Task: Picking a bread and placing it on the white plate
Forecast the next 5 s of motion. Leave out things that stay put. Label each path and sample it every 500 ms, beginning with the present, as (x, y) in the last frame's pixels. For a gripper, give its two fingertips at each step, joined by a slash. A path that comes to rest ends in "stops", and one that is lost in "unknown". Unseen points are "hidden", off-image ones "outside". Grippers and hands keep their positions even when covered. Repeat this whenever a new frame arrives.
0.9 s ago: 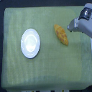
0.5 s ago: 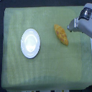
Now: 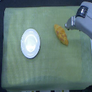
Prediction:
golden bread croissant: (61, 35) (61, 35) (61, 35) (61, 35) (61, 35) (62, 36) (62, 36) (62, 35) (62, 34) (62, 32) (59, 30)
robot gripper: (68, 30)/(80, 31) (64, 30)/(75, 31) (60, 31)/(71, 32) (56, 32)/(66, 32) (57, 33)/(66, 34) (57, 35)/(66, 36) (58, 35)/(65, 35) (59, 34)/(64, 35) (60, 33)/(65, 34) (60, 31)/(65, 32) (56, 28)/(61, 29)

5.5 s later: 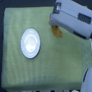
golden bread croissant: (55, 27) (41, 33) (32, 38) (29, 40) (29, 40) (29, 40) (29, 39) stops
robot gripper: (52, 26)/(57, 27) (39, 31)/(44, 32) (29, 36)/(34, 37) (26, 38)/(31, 38) (25, 38)/(32, 38) (24, 38)/(33, 38) (23, 38)/(34, 38) (25, 33)/(36, 33) (27, 24)/(39, 25) (34, 23)/(46, 25) (47, 24)/(59, 25)

